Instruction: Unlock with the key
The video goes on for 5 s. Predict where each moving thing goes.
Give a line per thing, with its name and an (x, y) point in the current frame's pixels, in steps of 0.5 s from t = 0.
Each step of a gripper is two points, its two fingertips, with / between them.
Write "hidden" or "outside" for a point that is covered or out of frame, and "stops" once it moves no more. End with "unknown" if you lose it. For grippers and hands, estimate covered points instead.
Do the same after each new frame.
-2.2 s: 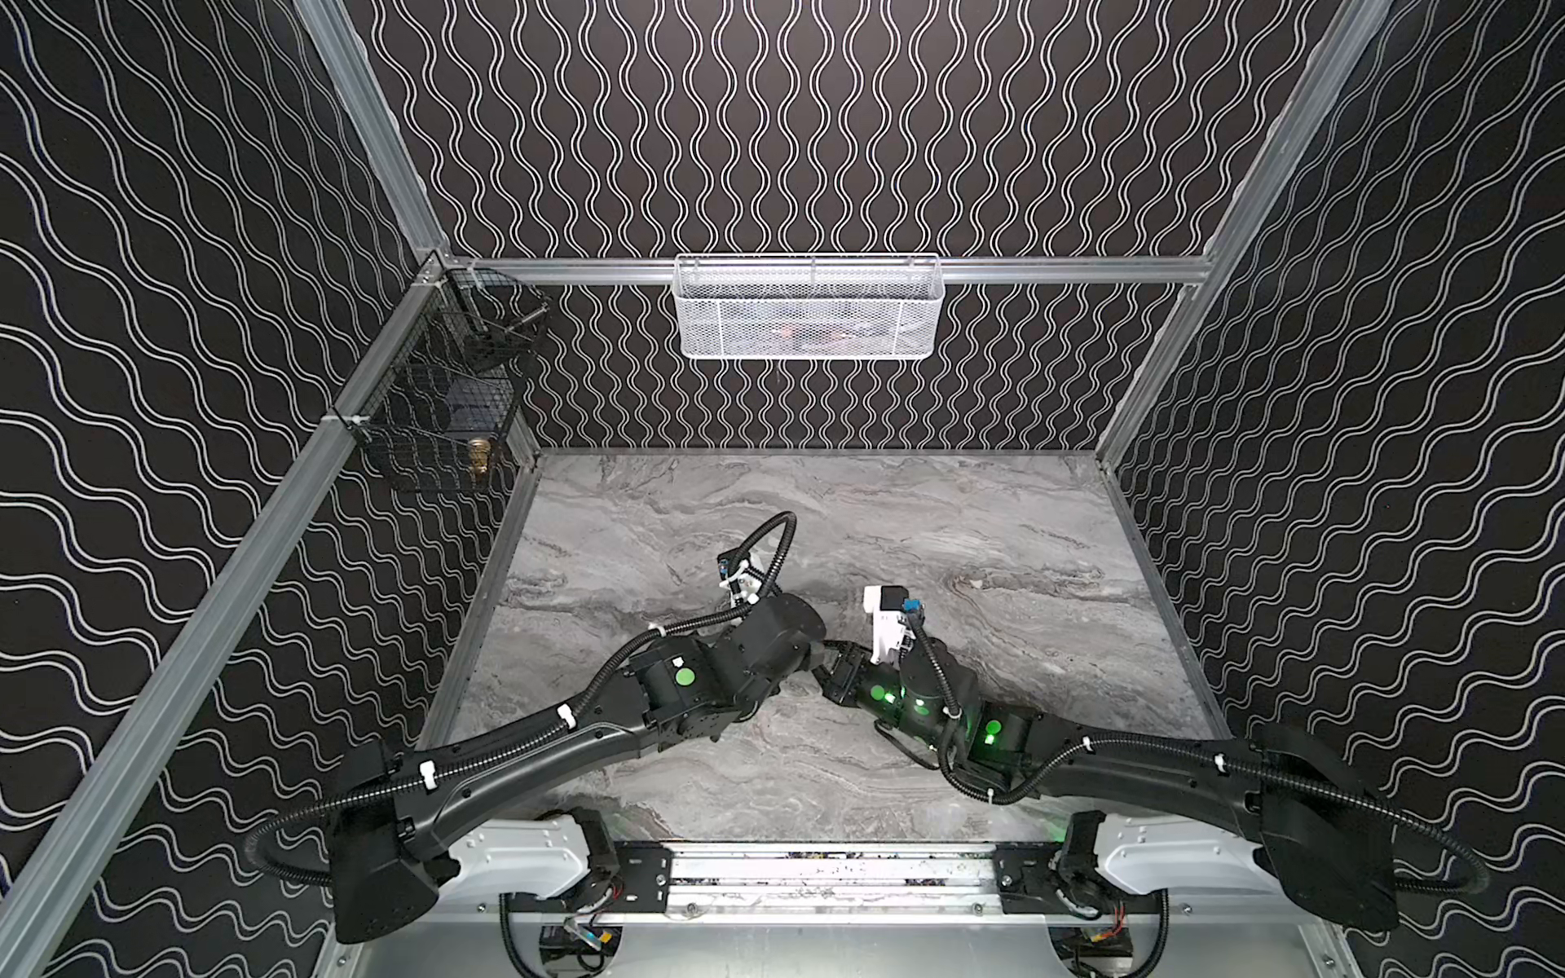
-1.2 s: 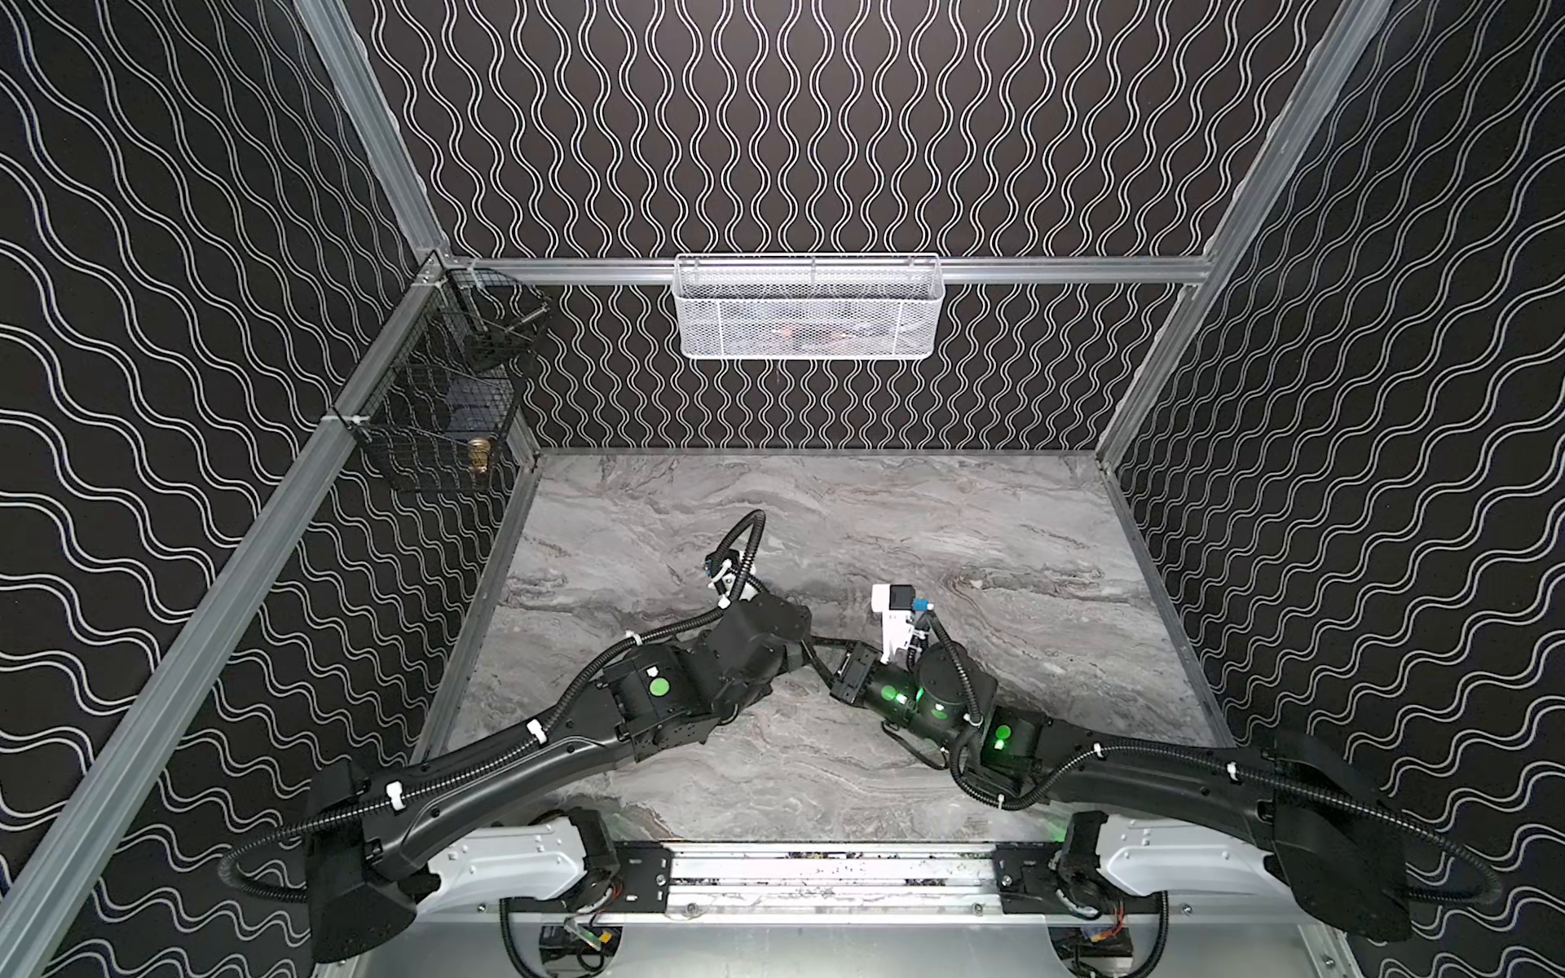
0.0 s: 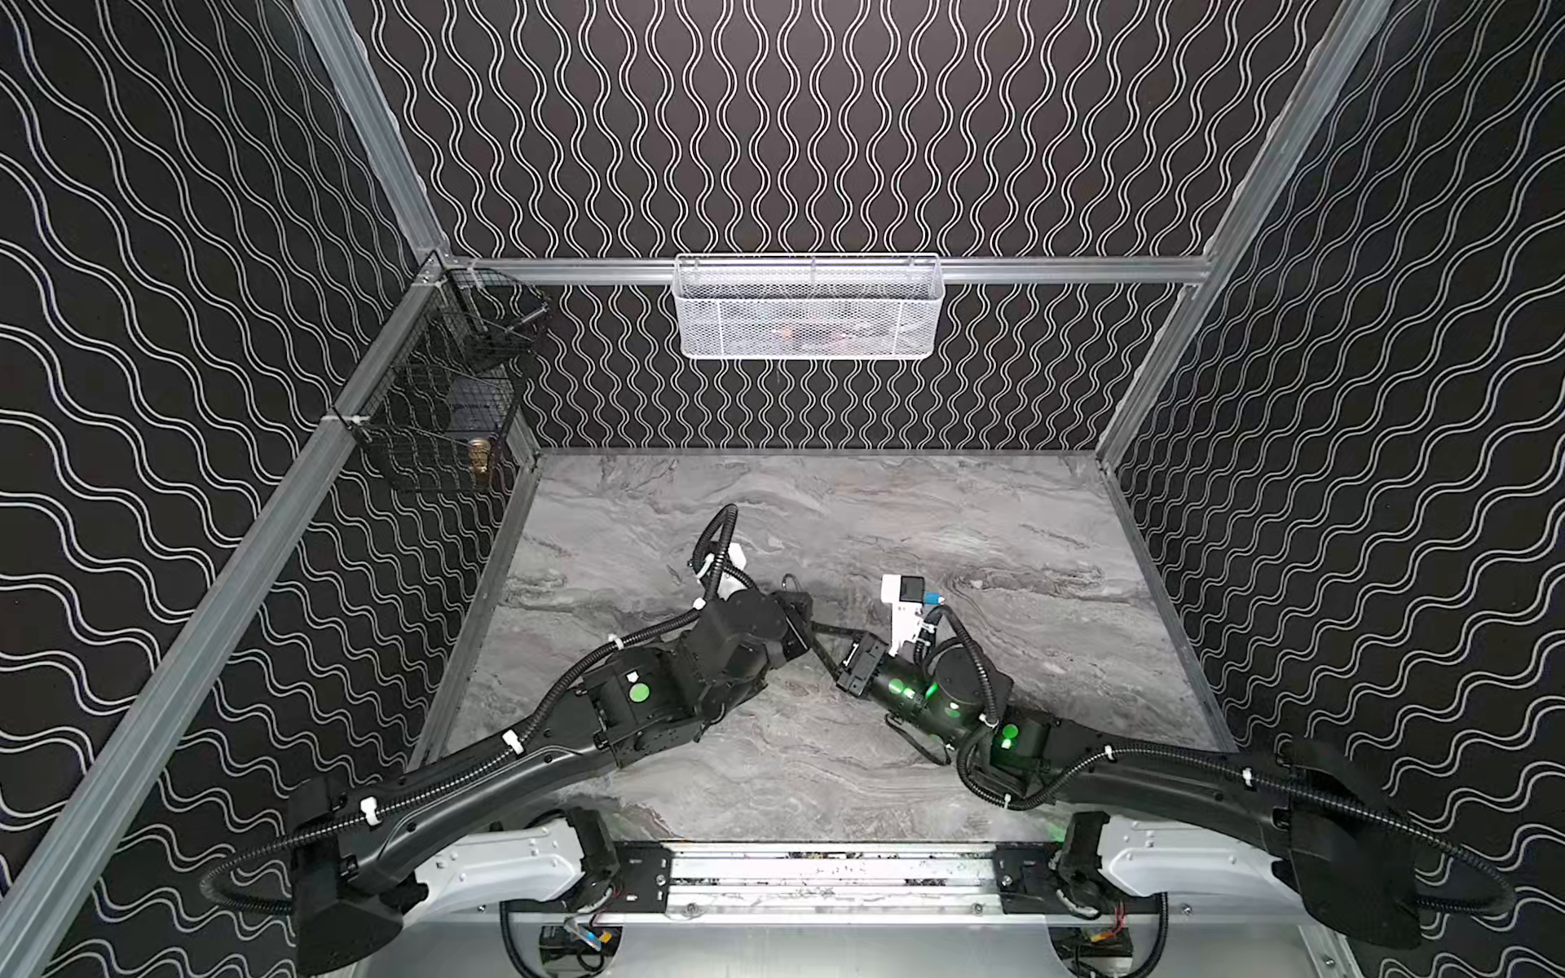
left gripper: (807, 616)/(805, 636) (792, 622)/(788, 638) (784, 631)/(779, 645) (803, 650)/(796, 660) (808, 649)/(801, 659) (813, 648)/(806, 658) (811, 648)/(803, 658) (809, 644)/(802, 654) (821, 641)/(813, 654) (866, 655)/(854, 667) (907, 668)/(868, 679)
right gripper: (805, 623)/(802, 631) (815, 622)/(814, 629) (826, 619)/(826, 626) (832, 611)/(832, 618) (823, 608)/(824, 616) (814, 605)/(816, 614) (816, 606)/(818, 616) (826, 614)/(829, 622) (871, 631)/(872, 638) (916, 644)/(916, 651) (952, 639)/(954, 646)

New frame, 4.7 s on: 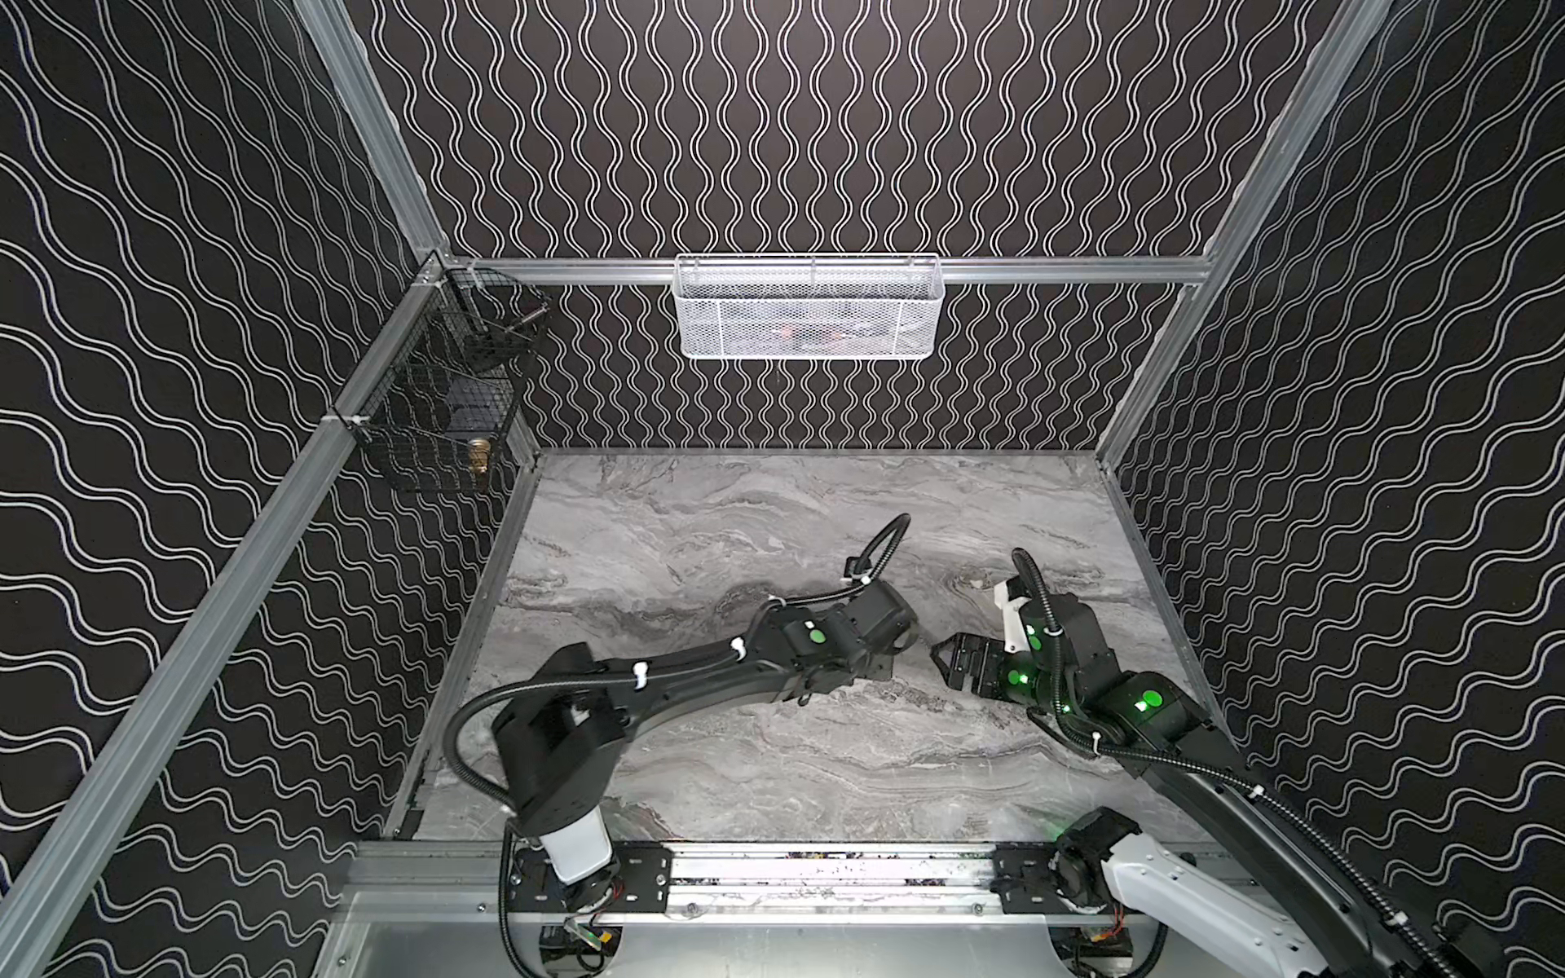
left gripper: (893, 665)/(878, 675) (917, 670)/(861, 682) (917, 673)/(858, 683) (912, 673)/(850, 685) (877, 659)/(823, 679) (812, 615)/(806, 641) (737, 612)/(742, 641) (680, 610)/(689, 635) (666, 607)/(676, 631) stops
right gripper: (932, 648)/(932, 655) (966, 633)/(968, 641) (961, 631)/(963, 639) (958, 632)/(961, 639) (943, 628)/(946, 636) (879, 638)/(881, 648) (783, 644)/(789, 665) (729, 644)/(736, 672) (714, 649)/(723, 680) (715, 661)/(725, 688) (733, 675)/(742, 696)

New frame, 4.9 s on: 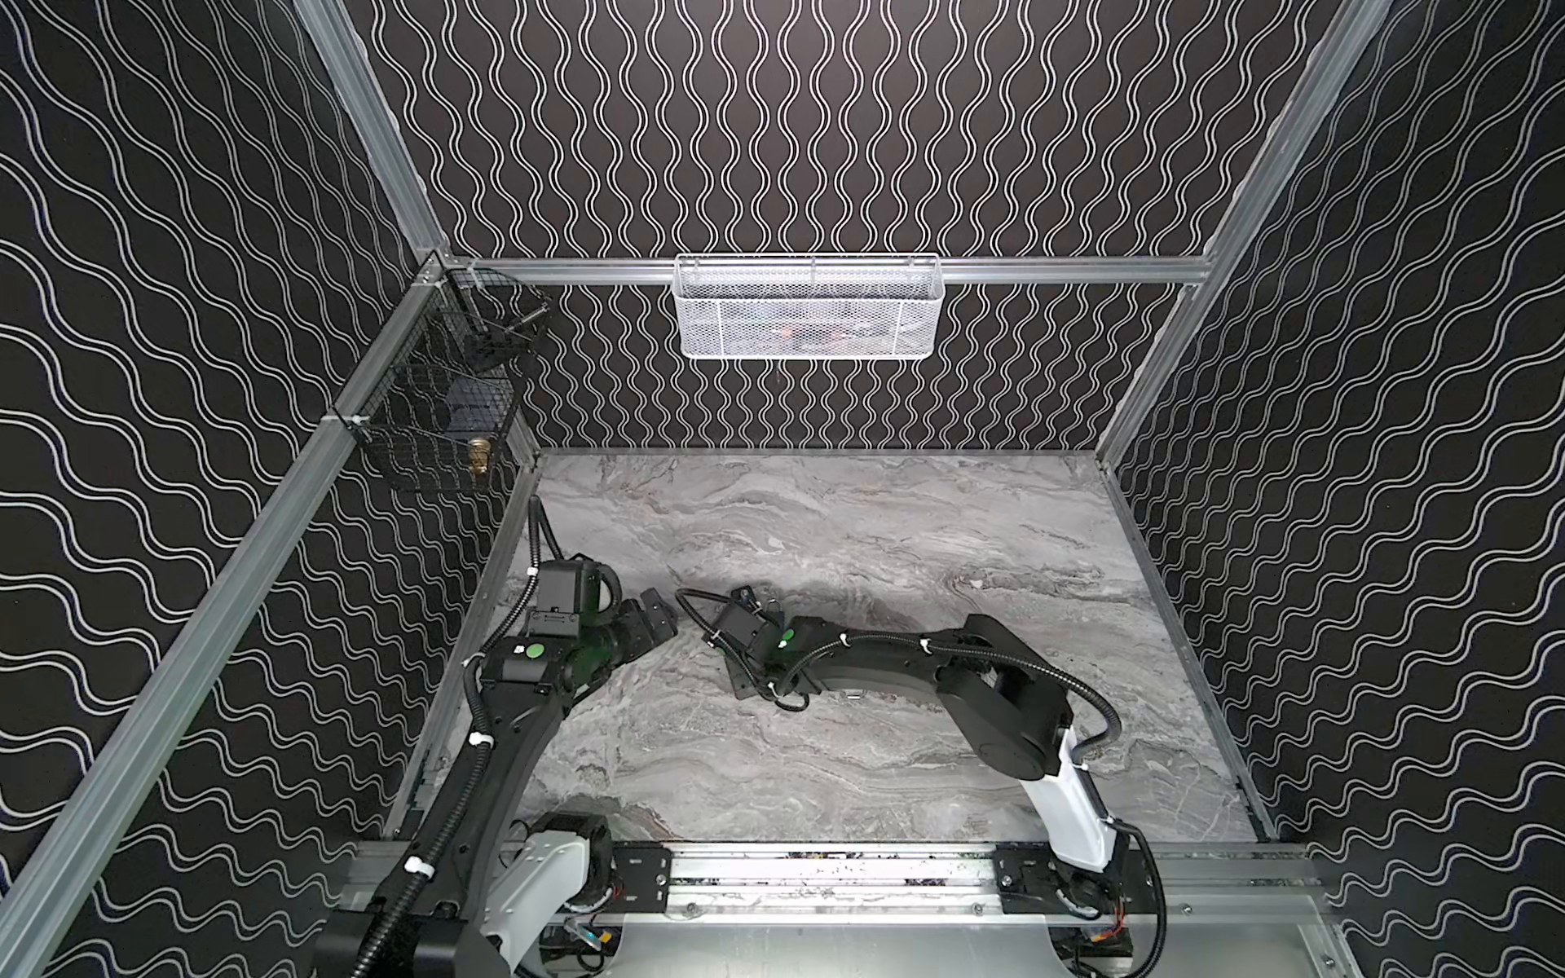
left gripper: (665, 606)/(675, 631) (668, 606)/(677, 631) (665, 601)/(675, 626) (668, 604)/(677, 628) (672, 594)/(682, 616) (699, 575)/(699, 584) (731, 570)/(731, 577) (751, 582)/(751, 587) (757, 594)/(757, 601) stops
right gripper: (729, 672)/(739, 694) (751, 687)/(758, 704) (731, 680)/(739, 697) (734, 687)/(741, 704) (748, 665)/(756, 682) (763, 616)/(765, 626) (763, 623)/(763, 631) (764, 639)/(770, 655) (765, 634)/(783, 671) stops

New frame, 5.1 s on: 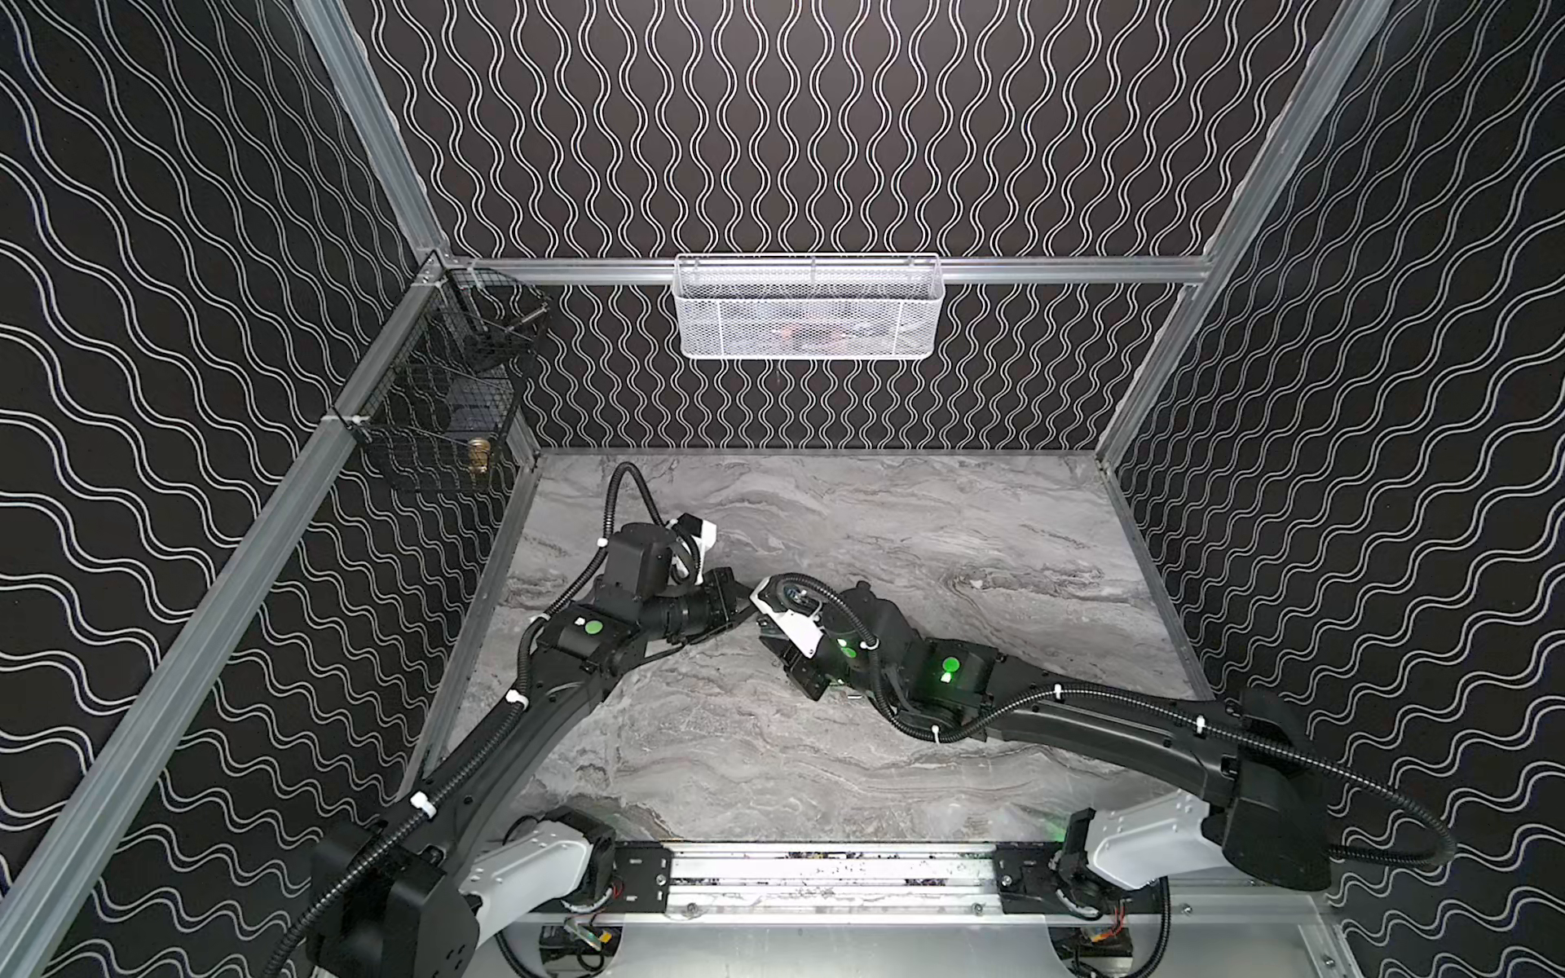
small silver key: hidden (773, 594) (788, 581) (804, 578) (809, 577) (809, 579) (812, 584) (823, 597) (837, 611) stops
left gripper: (758, 592)/(758, 599) (772, 576)/(772, 582) (790, 559)/(790, 564) (804, 556)/(804, 563) (812, 555)/(812, 562) (814, 555)/(814, 560) (817, 550)/(817, 557) (818, 542)/(817, 553) (810, 565)/(804, 582) (804, 603)/(771, 616) (801, 624)/(743, 626)
right gripper: (760, 636)/(780, 665) (791, 638)/(793, 645) (825, 602)/(825, 610) (816, 579)/(816, 591) (809, 572)/(809, 587) (809, 572)/(809, 587) (814, 577)/(814, 584) (823, 593)/(823, 600) (837, 622)/(837, 629) (841, 634)/(841, 641) (838, 636)/(839, 643)

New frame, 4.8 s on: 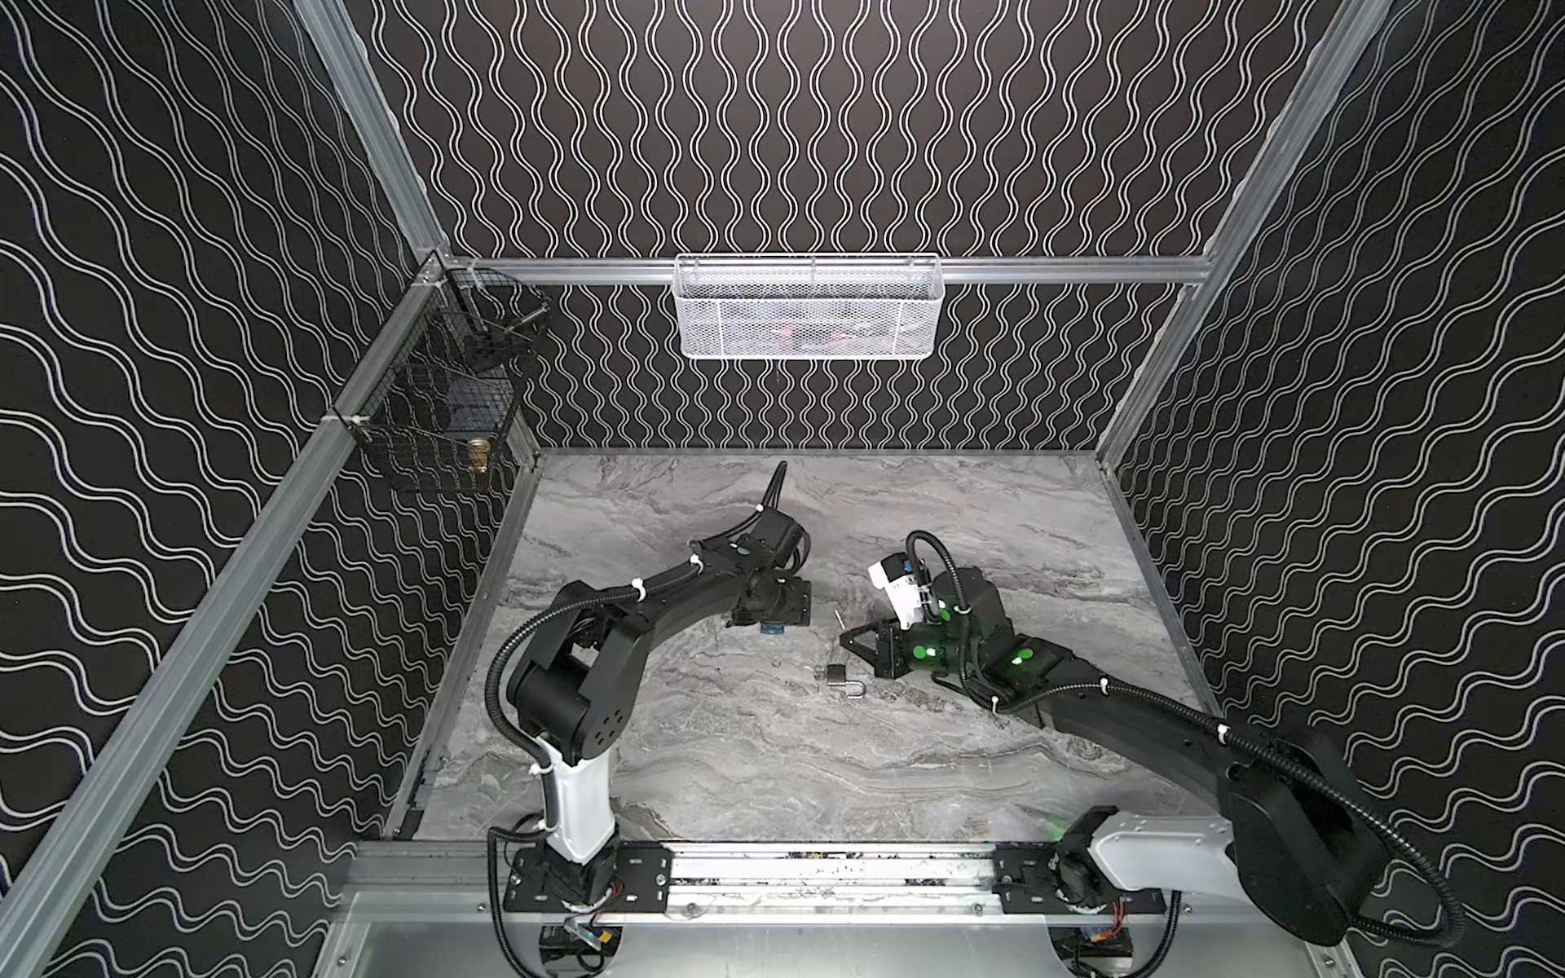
small silver key: (839, 623) (839, 623) (841, 626) (841, 626) (841, 626) (840, 631) (831, 656) (795, 666) hidden hidden hidden
left gripper: (802, 621)/(743, 623) (800, 628)/(743, 629) (795, 631)/(743, 631) (792, 633)/(748, 633) (790, 631)/(756, 631) (785, 633)/(759, 634) (785, 631)/(764, 635) (781, 631)/(762, 637) stops
right gripper: (839, 636)/(839, 643) (837, 636)/(839, 643) (841, 638)/(841, 645) (841, 638)/(841, 645) (841, 638)/(841, 645) (839, 643)/(840, 651) (829, 670)/(831, 677) (792, 677)/(793, 685) (759, 663)/(759, 670) (748, 655)/(748, 663) (746, 653)/(746, 660)

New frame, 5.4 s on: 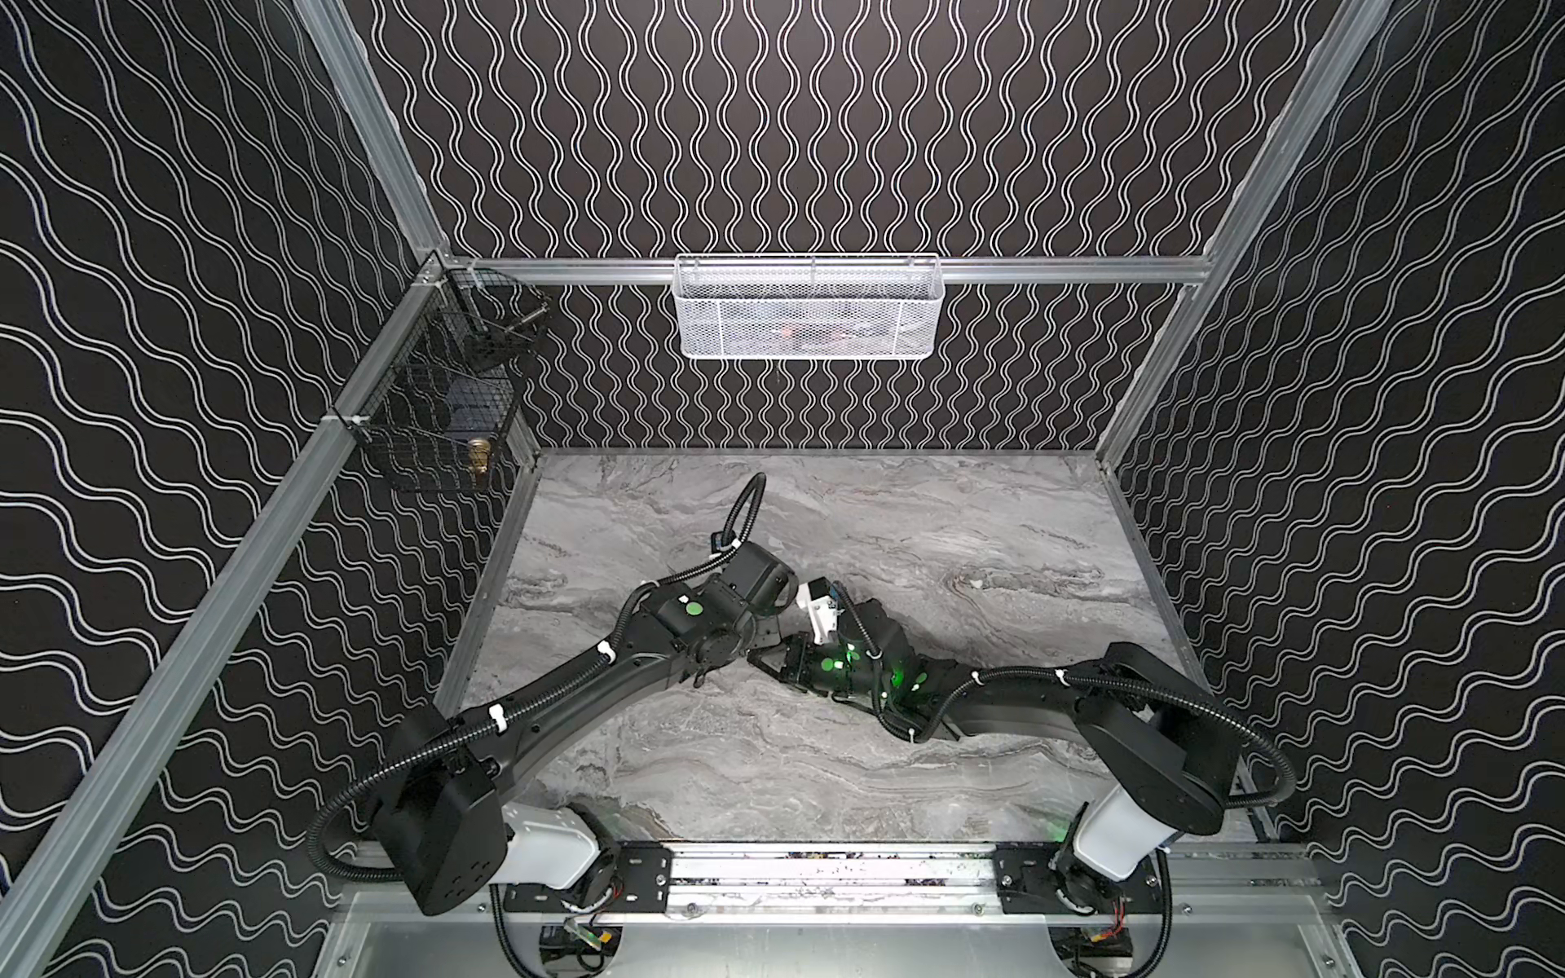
right gripper: (746, 653)/(746, 660) (749, 648)/(749, 656) (755, 644)/(755, 651) (759, 642)/(759, 650) (758, 643)/(758, 650) (760, 635)/(760, 643) stops

